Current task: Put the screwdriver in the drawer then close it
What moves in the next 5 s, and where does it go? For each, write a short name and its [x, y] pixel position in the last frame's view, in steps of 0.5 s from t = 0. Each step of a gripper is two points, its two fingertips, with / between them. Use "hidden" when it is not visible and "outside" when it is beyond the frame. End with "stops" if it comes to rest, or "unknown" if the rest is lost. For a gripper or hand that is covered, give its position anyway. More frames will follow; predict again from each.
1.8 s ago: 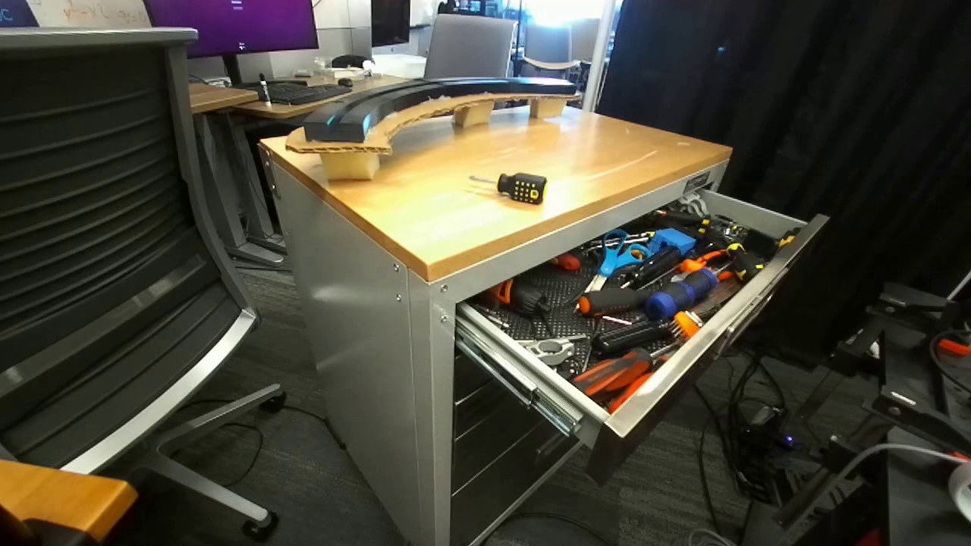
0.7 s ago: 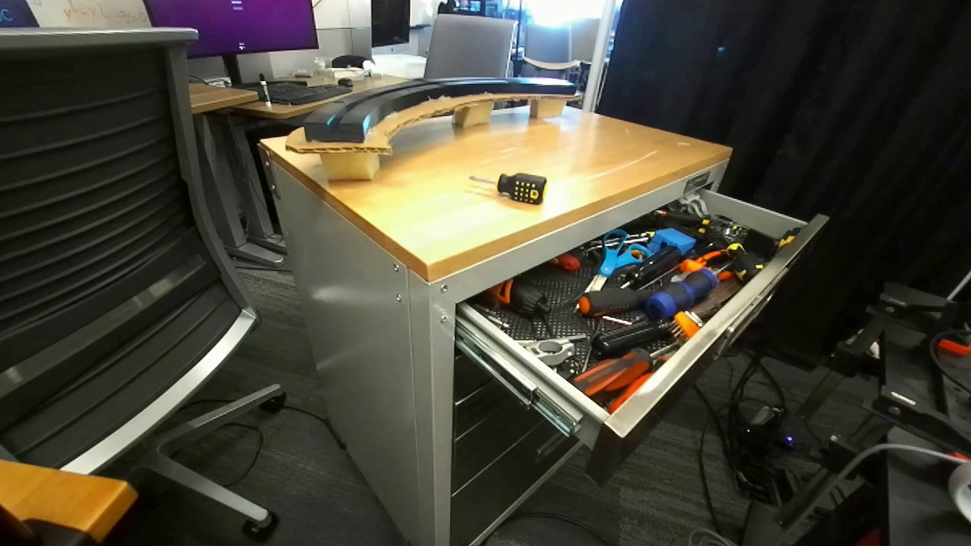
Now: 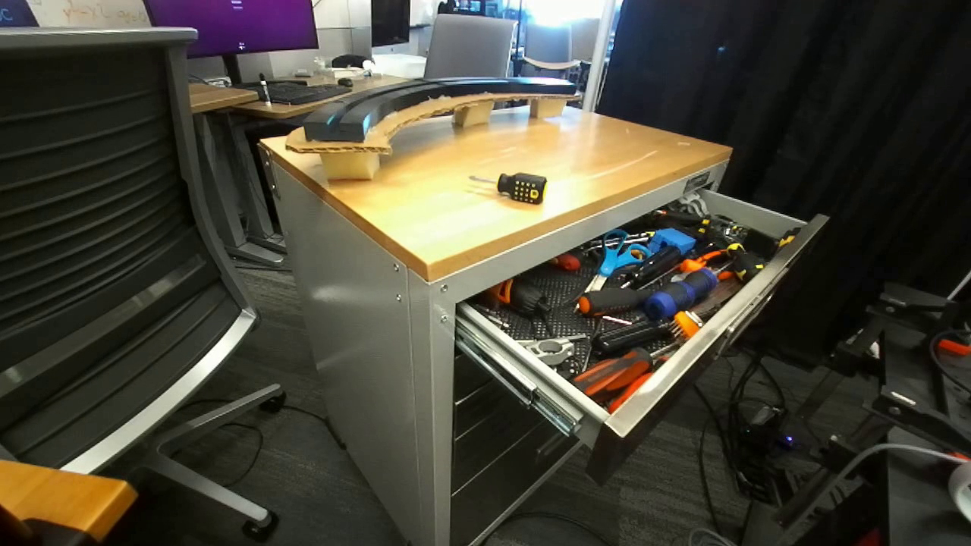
stubby black and yellow screwdriver: [514, 187] [514, 187] [514, 187] [514, 187] [514, 187] [514, 187] [514, 187] [514, 187] [536, 190] [606, 215] [649, 275]
gripper: outside outside outside outside [792, 81]/[841, 60] [628, 132]/[635, 141] [545, 167]/[536, 196] [516, 184]/[504, 213] [522, 191]/[517, 204] [621, 223]/[628, 237] [650, 254]/[667, 274]

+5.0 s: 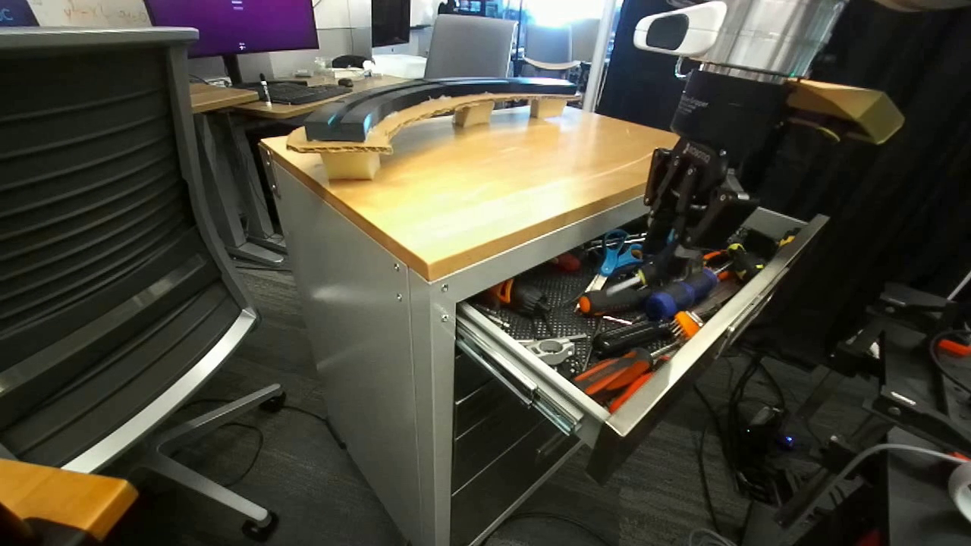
stubby black and yellow screwdriver: [649, 275] [651, 327] [646, 328] [607, 307] [576, 289] [575, 289] [584, 295] [587, 296] [585, 295] [574, 289] [549, 275]
black-fronted metal tool drawer: [648, 311] [648, 311] [645, 310] [620, 301] [599, 293] [599, 293] [605, 296] [608, 297] [606, 296] [598, 292] [577, 283]
gripper: [650, 254]/[667, 274] [708, 251]/[751, 289] [795, 270]/[813, 296] [742, 294]/[742, 299] [668, 272]/[669, 277] [632, 266]/[633, 272] [655, 272]/[657, 277] [738, 316]/[742, 322] [691, 341]/[695, 347] [636, 308]/[639, 314] [573, 305]/[576, 311]

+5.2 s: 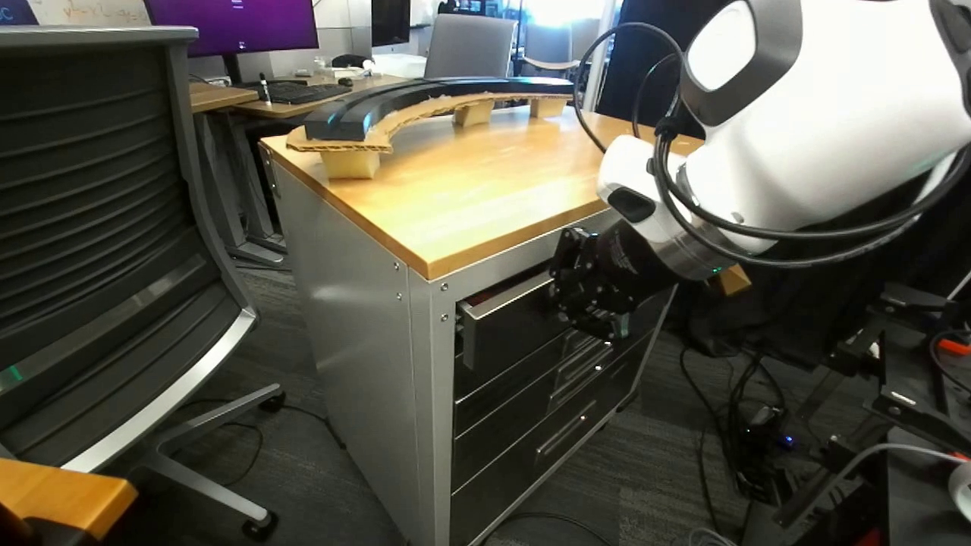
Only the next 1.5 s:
gripper: [544, 314]/[547, 321] [491, 337]/[493, 345] [517, 339]/[522, 360] [633, 265]/[647, 313]

